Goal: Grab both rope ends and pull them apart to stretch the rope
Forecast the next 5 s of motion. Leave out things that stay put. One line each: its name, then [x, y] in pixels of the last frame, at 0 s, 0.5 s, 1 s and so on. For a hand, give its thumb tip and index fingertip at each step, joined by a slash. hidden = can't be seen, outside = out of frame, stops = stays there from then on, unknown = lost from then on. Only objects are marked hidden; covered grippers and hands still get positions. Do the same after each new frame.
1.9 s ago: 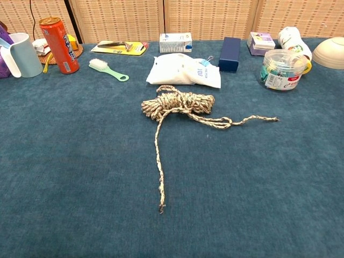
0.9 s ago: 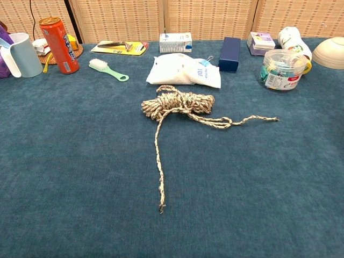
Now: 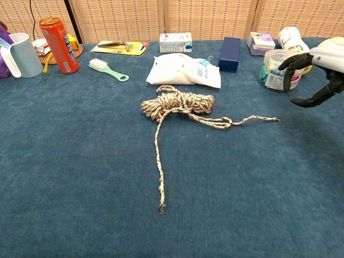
right robot hand: [292, 101]/[286, 90] [284, 110]/[279, 102] [281, 118]/[275, 110] [277, 121]/[274, 114] [275, 121]/[274, 116] [273, 121]/[272, 115] [268, 120]/[268, 114] [268, 119]/[268, 115] [268, 120]/[267, 115] [267, 119]/[267, 115] [269, 116]/[268, 113]

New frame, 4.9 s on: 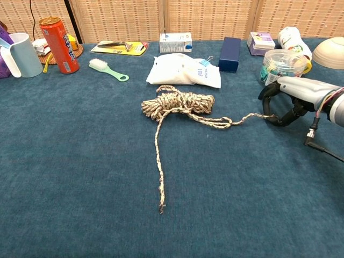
left robot hand: outside outside outside [90, 111]/[111, 101] [122, 133]/[138, 122] [139, 149]/[150, 141] [151, 159]/[161, 151] [156, 162]/[164, 156] [158, 162]/[163, 158] [159, 160]/[162, 158] [159, 159]/[162, 158]
right robot hand: [267, 118]/[267, 114] [274, 109]/[274, 105] [275, 105]/[275, 101] [279, 103]/[279, 99] [282, 106]/[282, 102] [285, 108]/[285, 104] [289, 109]/[289, 105] [290, 110]/[290, 106] stops

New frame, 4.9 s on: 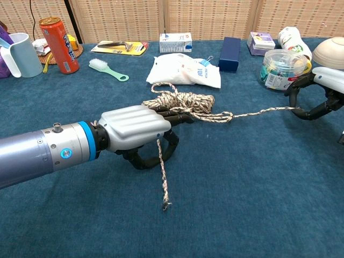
beige braided rope bundle: [183, 108] [183, 108] [181, 105] [178, 103] [177, 102] [173, 104] [152, 108] [137, 103] [137, 106] stops
left robot hand: [160, 160]/[163, 159] [155, 153]/[160, 152] [130, 125]/[134, 123] [73, 95]/[78, 93] [32, 74]/[37, 73] outside outside outside [0, 43]/[0, 39] [40, 53]/[44, 40] [37, 64]/[39, 6]
right robot hand: [292, 110]/[292, 106] [292, 107]/[292, 103] [297, 101]/[297, 97] [308, 90]/[309, 86] [326, 79]/[326, 75] [343, 74]/[343, 69] outside outside [337, 44]/[337, 39] [285, 45]/[285, 32] [288, 56]/[289, 8]

